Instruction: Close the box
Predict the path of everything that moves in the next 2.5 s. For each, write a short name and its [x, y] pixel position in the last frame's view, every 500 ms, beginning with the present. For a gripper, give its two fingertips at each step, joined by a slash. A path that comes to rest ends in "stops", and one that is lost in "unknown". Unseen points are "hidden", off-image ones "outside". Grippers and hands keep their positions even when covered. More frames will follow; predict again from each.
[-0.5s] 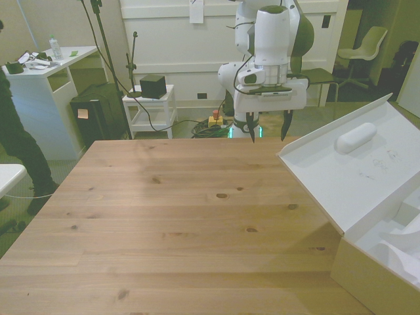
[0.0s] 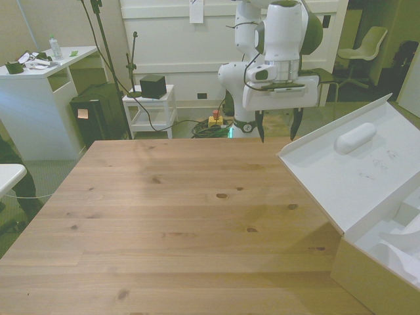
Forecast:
cardboard box with hinged lid: [371, 198] [371, 198] [380, 203] [382, 223] [385, 243] [387, 255]
robot gripper: [263, 142]/[292, 140] [279, 146]/[310, 142] [330, 142]/[371, 138] [319, 140]/[363, 137] [309, 139]/[355, 137] [303, 138]/[350, 136]

